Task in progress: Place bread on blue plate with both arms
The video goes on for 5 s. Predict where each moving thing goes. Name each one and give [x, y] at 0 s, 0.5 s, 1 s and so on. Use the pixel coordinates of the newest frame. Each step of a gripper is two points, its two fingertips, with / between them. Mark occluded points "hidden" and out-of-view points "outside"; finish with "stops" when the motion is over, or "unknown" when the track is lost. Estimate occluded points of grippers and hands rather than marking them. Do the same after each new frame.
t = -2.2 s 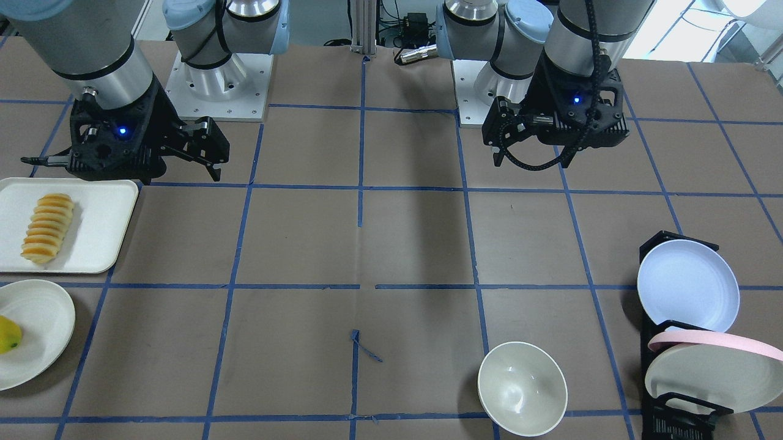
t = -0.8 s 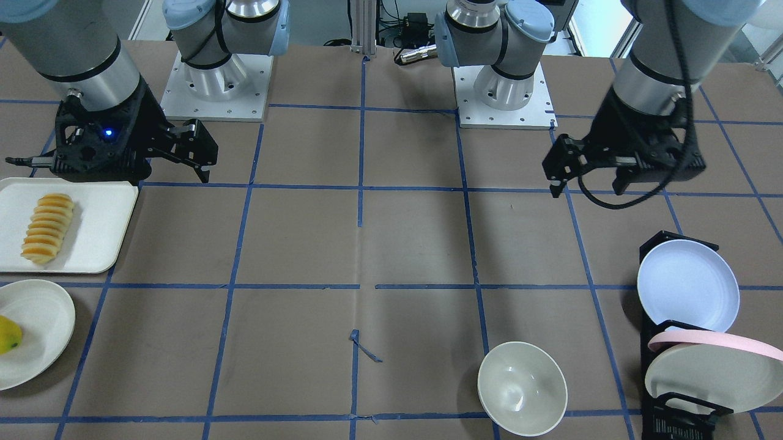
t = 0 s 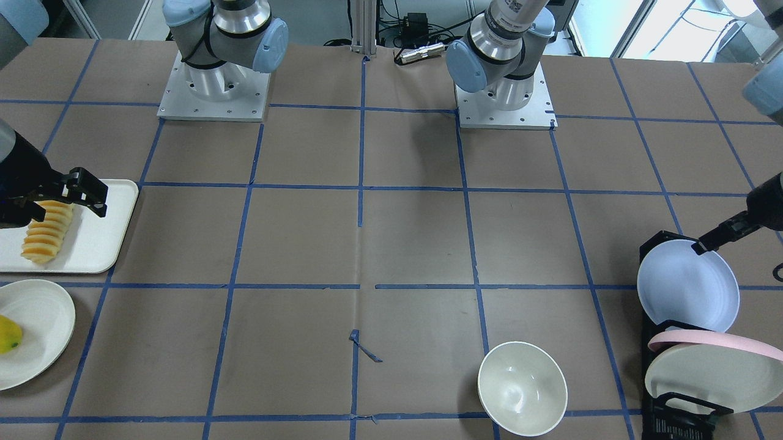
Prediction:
ridged yellow bread: [48, 227] [48, 227] [48, 227] [48, 227] [48, 227] [42, 228] [35, 229] [27, 230] [29, 234] [31, 239] [41, 241]
blue plate: [688, 286] [688, 286] [685, 288] [681, 290] [683, 288] [660, 270] [626, 246] [591, 222] [509, 240] [426, 260] [367, 274]
robot's left gripper: [729, 234]/[695, 250] [747, 264]/[719, 282] [730, 274]/[716, 283] [720, 278]/[720, 278] [722, 275]/[722, 275] [719, 251]/[719, 251] [689, 212]/[689, 212] [608, 216]/[608, 216] [499, 234]/[499, 234] [431, 254]/[431, 254] [411, 259]/[411, 259]
robot's right gripper: [104, 212]/[47, 216] [79, 213]/[24, 219] [66, 215]/[13, 220] [64, 224]/[16, 228] [67, 222]/[21, 226] [71, 225]/[27, 228] [57, 228]/[37, 229] [27, 230]/[15, 231] [15, 240]/[7, 240] [30, 239]/[22, 239] [48, 243]/[41, 243]

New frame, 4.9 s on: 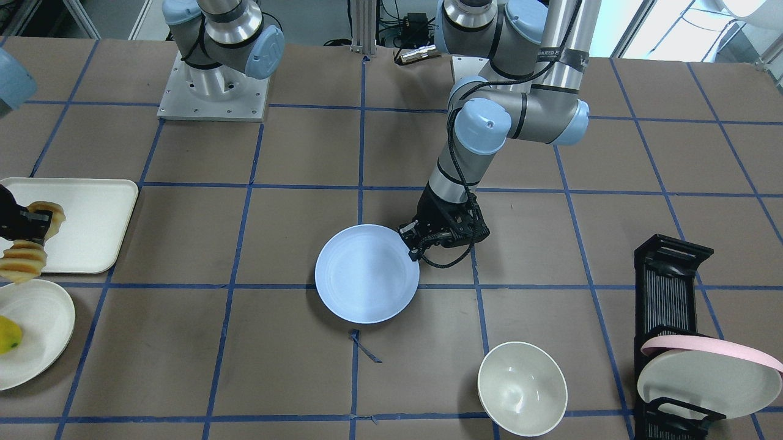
ridged yellow bread: [33, 242] [61, 239] [89, 237] [158, 242] [257, 253] [344, 264] [362, 281] [366, 285] [362, 284] [356, 283] [351, 282]
robot's left gripper: [414, 258]/[414, 258] [417, 262]/[406, 264] [488, 233]/[441, 237] [543, 159]/[486, 160] [546, 153]/[488, 153] [549, 156]/[491, 156] [552, 158]/[494, 159] [554, 159]/[495, 160] [554, 160]/[495, 161] [556, 164]/[497, 163] [557, 166]/[497, 164]
robot's right gripper: [40, 242]/[32, 242] [71, 243]/[64, 243] [91, 240]/[83, 240] [173, 233]/[165, 233] [275, 252]/[268, 252] [348, 261]/[342, 261] [370, 280]/[364, 280] [369, 280]/[361, 280] [379, 286]/[337, 284] [316, 295]/[266, 292] [242, 266]/[185, 265]

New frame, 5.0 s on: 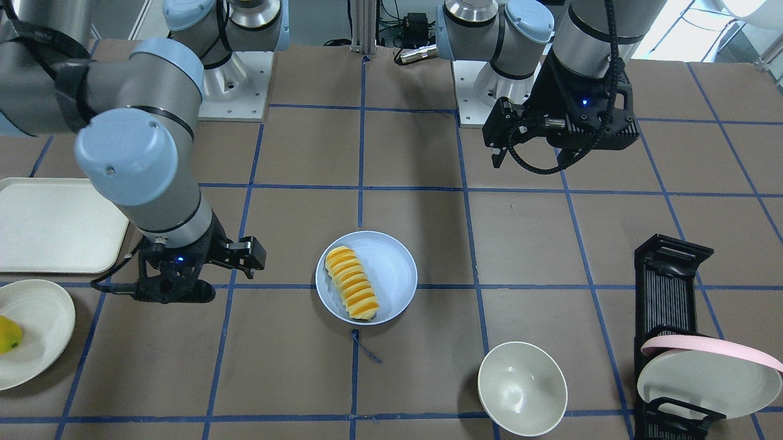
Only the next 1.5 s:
robot's right gripper: [243, 267]/[186, 266] [223, 229]/[162, 228] [221, 207]/[158, 206] [215, 205]/[151, 206]

